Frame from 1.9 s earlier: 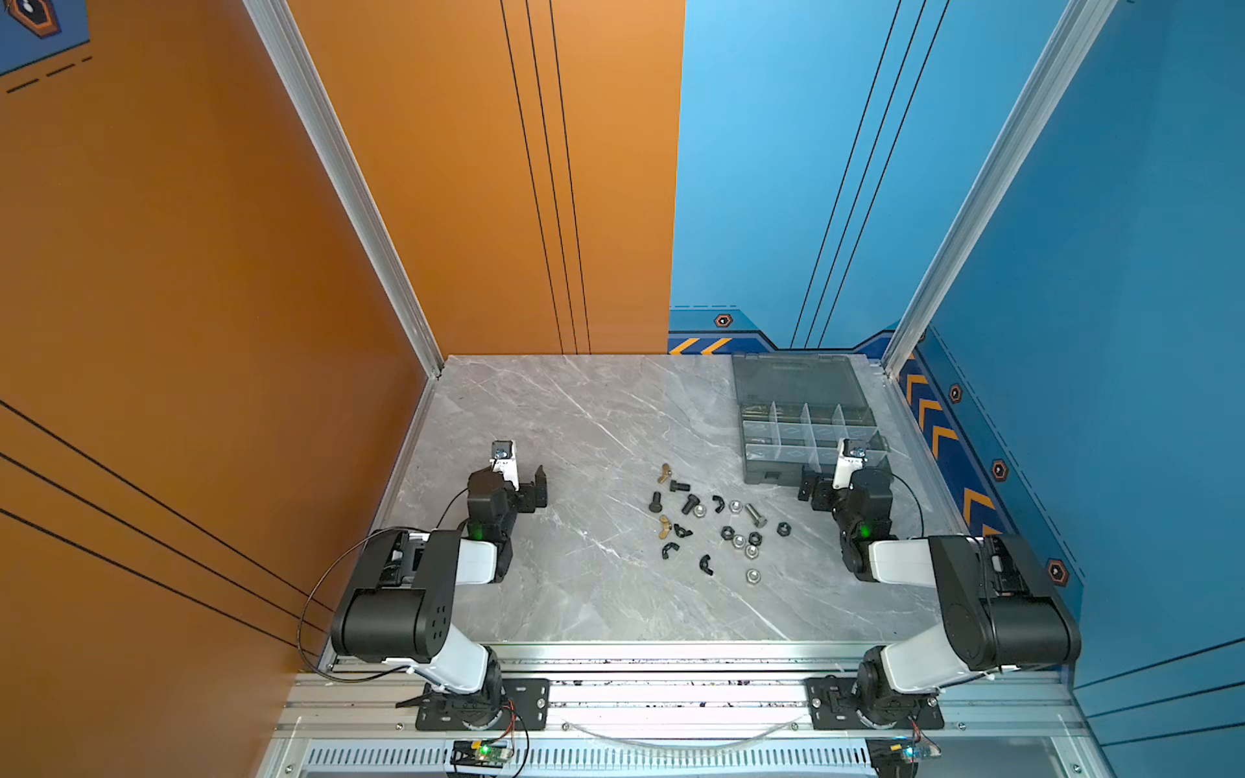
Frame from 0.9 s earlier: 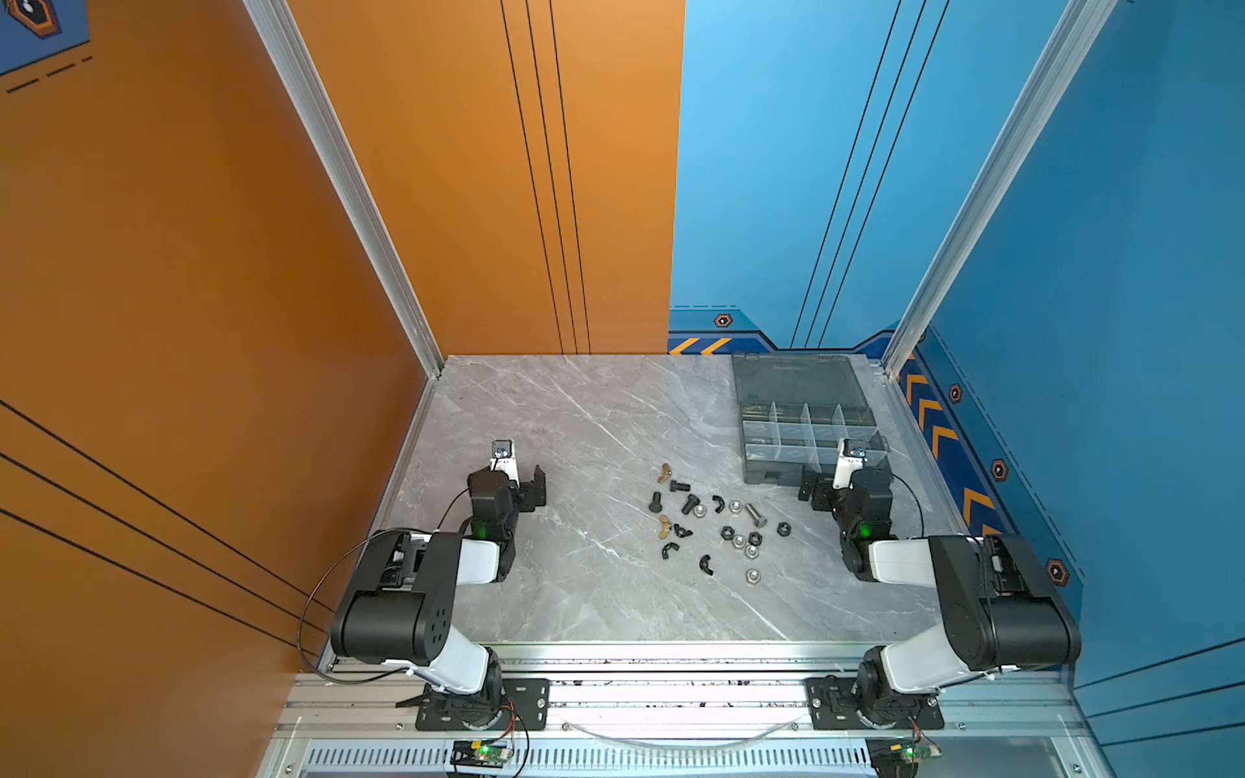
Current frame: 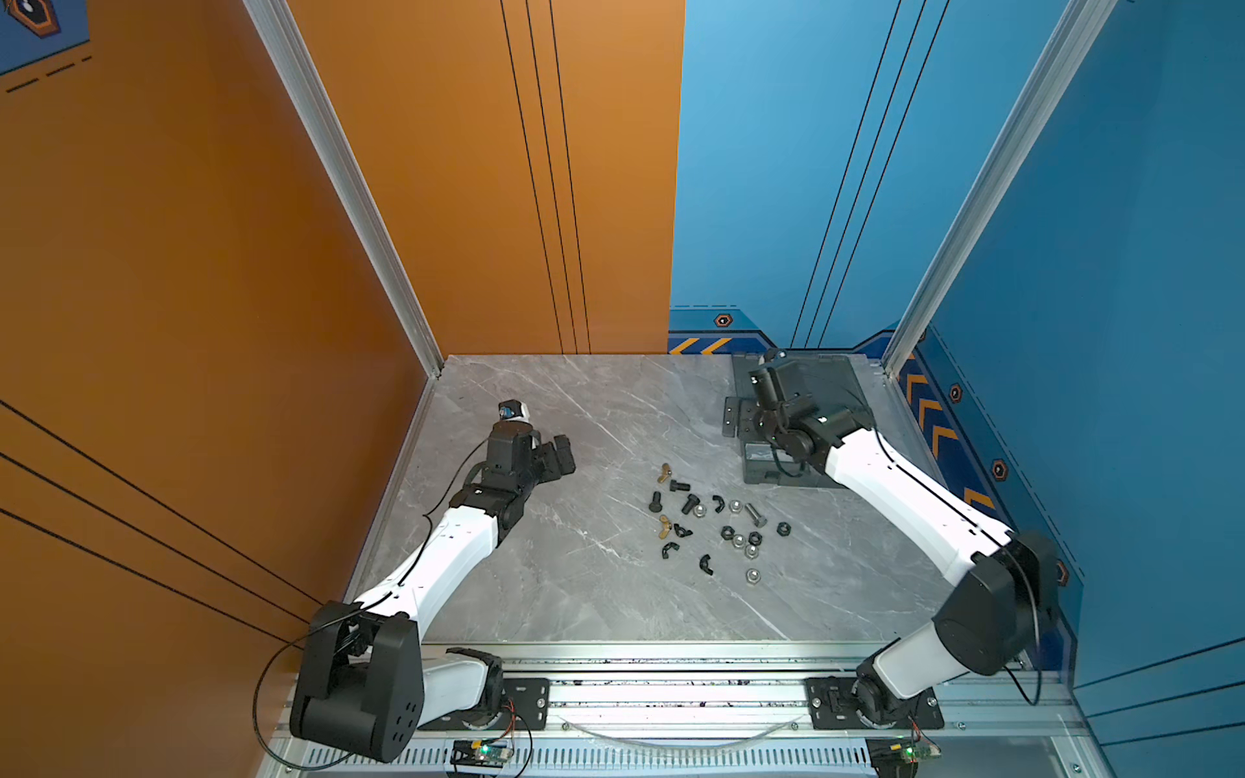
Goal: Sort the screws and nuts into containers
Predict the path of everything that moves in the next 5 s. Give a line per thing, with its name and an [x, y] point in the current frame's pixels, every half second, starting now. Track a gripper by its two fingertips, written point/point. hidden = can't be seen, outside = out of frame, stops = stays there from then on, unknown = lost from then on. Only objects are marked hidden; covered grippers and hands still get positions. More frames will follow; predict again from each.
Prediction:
robot's left gripper: [522, 453]/[567, 442] [536, 493]/[580, 479] [540, 495]/[584, 482] [545, 499]/[589, 486] [546, 499]/[589, 486] [547, 497]/[590, 484] [547, 497]/[590, 484] [547, 497]/[590, 484] [568, 488]/[608, 477] [602, 479]/[638, 470] [616, 476]/[651, 467]
robot's right gripper: [730, 412]/[781, 416] [676, 445]/[720, 446] [663, 464]/[695, 463] [662, 468]/[684, 468] [661, 470]/[678, 470] [660, 473]/[673, 473] [664, 473]/[671, 473] [665, 472]/[671, 472] [693, 439]/[699, 440] [759, 423]/[765, 424] [769, 429]/[774, 430]

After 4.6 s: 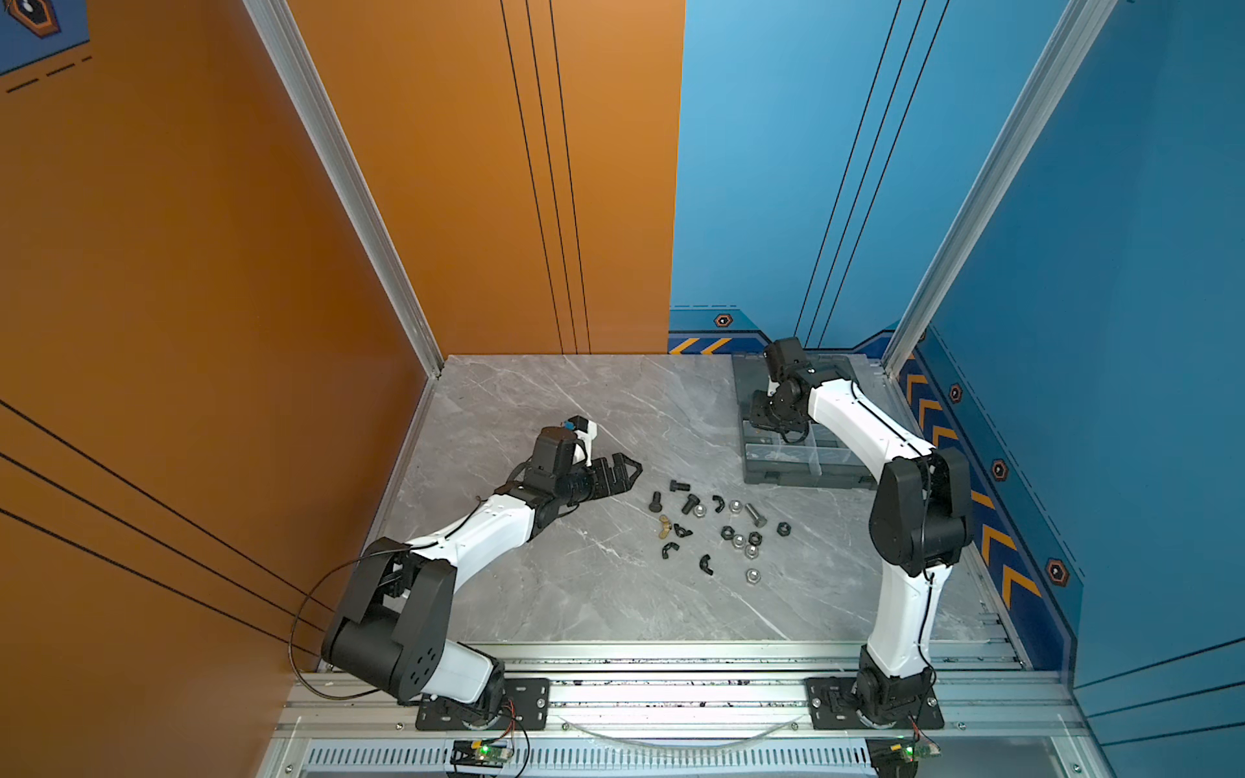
robot's left gripper: [606, 478]/[641, 469] [617, 475]/[652, 466] [620, 476]/[654, 467] [619, 477]/[651, 463] [596, 492]/[626, 475] [592, 503]/[621, 484] stops
robot's right gripper: [761, 422]/[767, 423] [768, 429]/[773, 430] [764, 424]/[778, 426] [739, 430]/[757, 433] [678, 498]/[694, 498] [667, 516]/[680, 515] [660, 519]/[672, 518] [662, 522]/[674, 521] [660, 523]/[675, 521] [666, 527]/[678, 525] [670, 527]/[677, 526]

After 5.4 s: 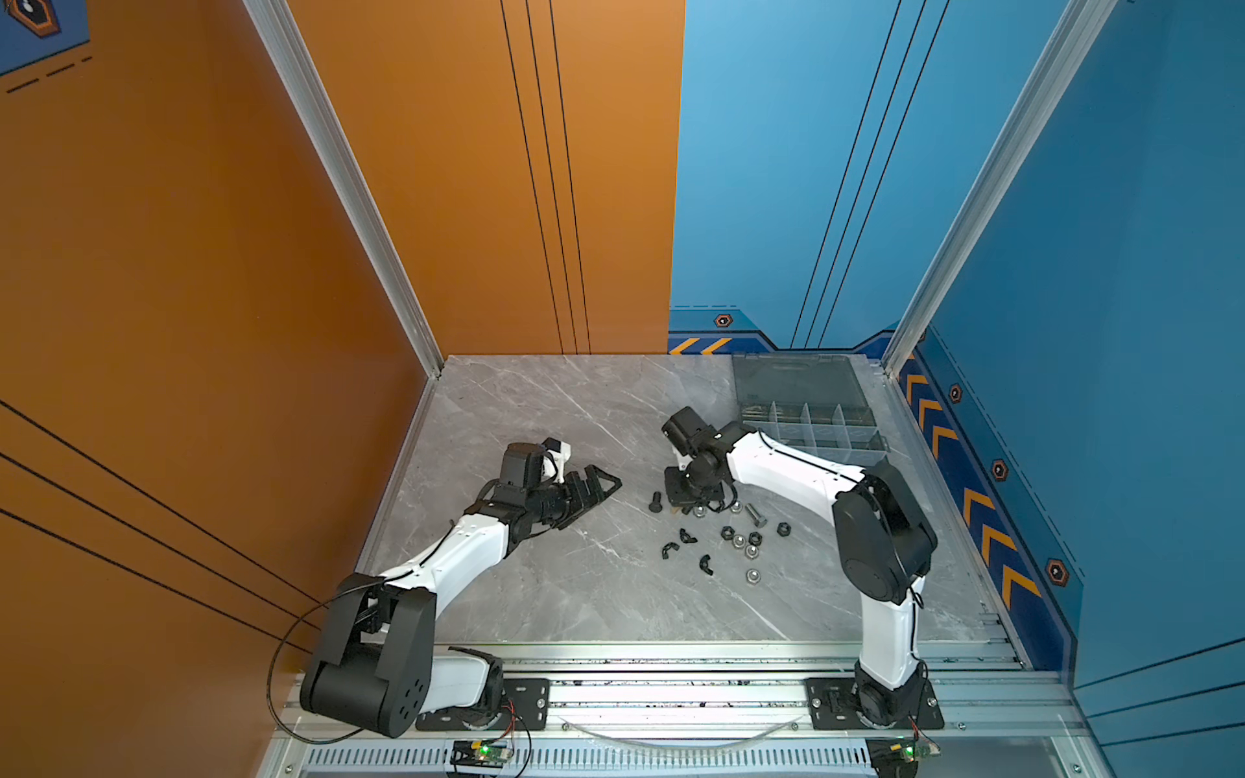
brass wing nut: [677, 506] hidden hidden [763, 436] [761, 438] hidden [761, 440] stops
robot's right gripper: [675, 502]/[682, 502] [740, 413]/[746, 414] [764, 419]/[770, 420] [765, 425]/[771, 426] [760, 423]/[776, 427] [737, 437]/[757, 439] [700, 528]/[722, 528] [699, 553]/[717, 553] [701, 562]/[714, 562] stops

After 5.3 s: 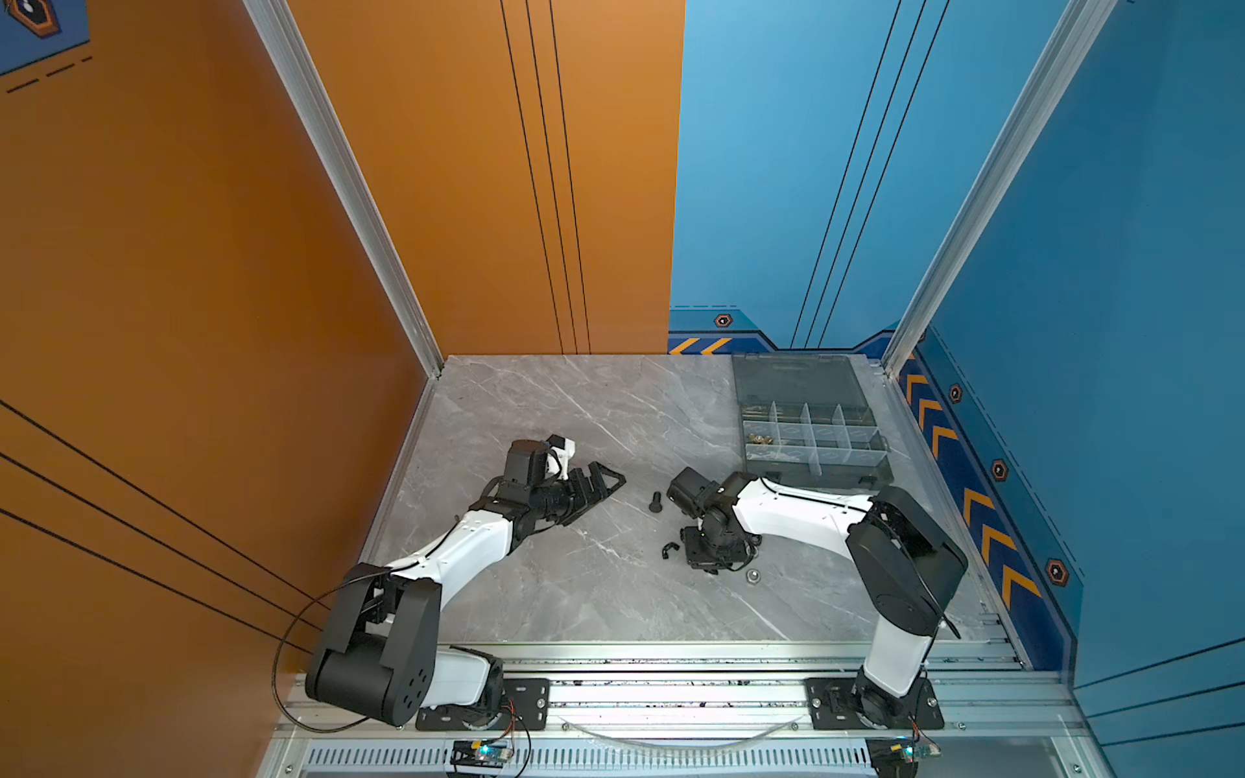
robot's right gripper: [703, 567]/[710, 566] [704, 565]/[710, 564] [707, 514]/[712, 515] [776, 417]/[781, 419] [795, 418]/[800, 420] [793, 430]/[798, 432] [791, 422]/[809, 427] [754, 429]/[776, 433] [695, 501]/[712, 500] [685, 525]/[702, 521] [678, 541]/[693, 536]

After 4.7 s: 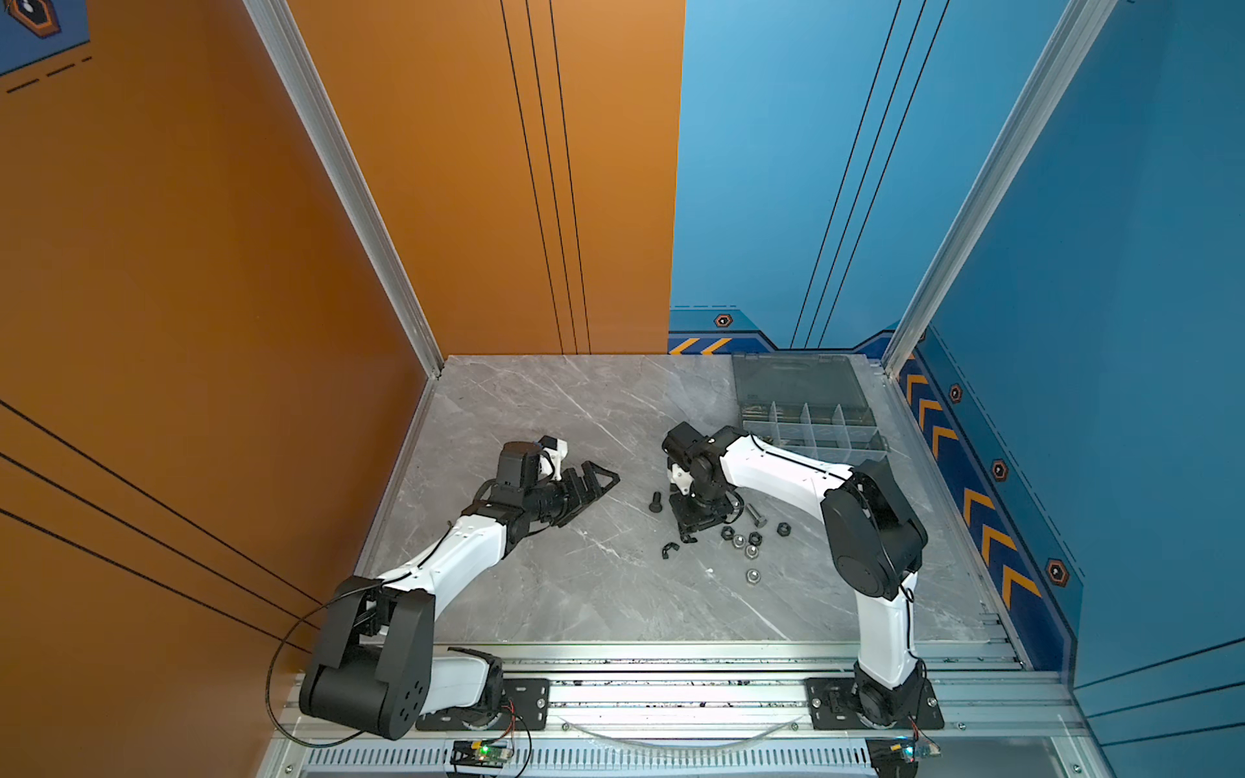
black wing nut: [687, 537] [687, 537] [687, 537] [687, 537] [698, 521] [714, 498] hidden hidden hidden hidden hidden
robot's right gripper: [682, 533]/[698, 528] [677, 545]/[690, 540] [679, 545]/[688, 541] [680, 544]/[687, 541] [683, 535]/[688, 534] [728, 468]/[730, 468] [791, 415]/[793, 416] [792, 427]/[795, 428] [787, 429]/[800, 432] [774, 418]/[794, 422] [702, 497]/[724, 495]

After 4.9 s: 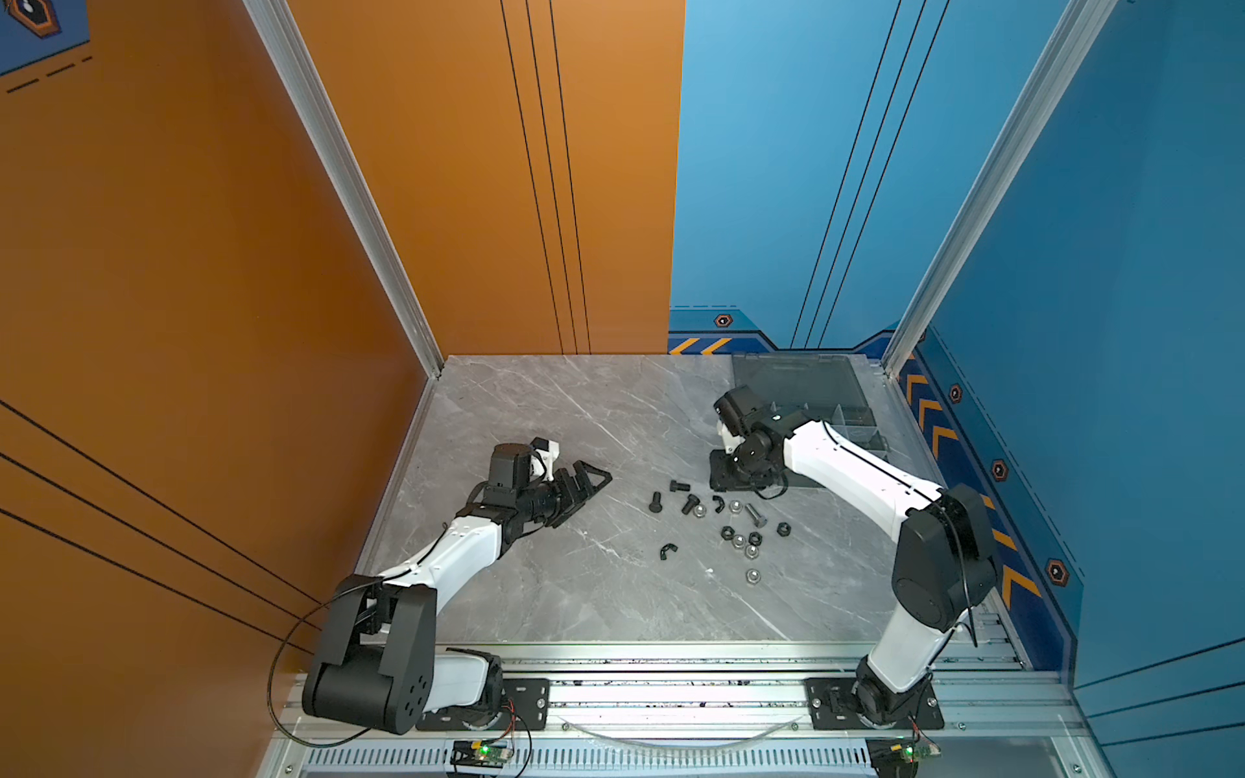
black wing nut: [667, 550] [667, 550] [667, 550] [667, 550] [667, 548] [667, 545] [689, 521] [741, 480] [793, 438] hidden hidden
robot's right gripper: [712, 484]/[734, 484] [671, 533]/[693, 532] [652, 549]/[674, 550] [652, 552]/[672, 554] [656, 546]/[668, 547] [661, 545]/[665, 545] [677, 515]/[679, 515] [778, 437]/[780, 438] [802, 426]/[804, 427] [797, 428]/[805, 430] [785, 422]/[802, 427]

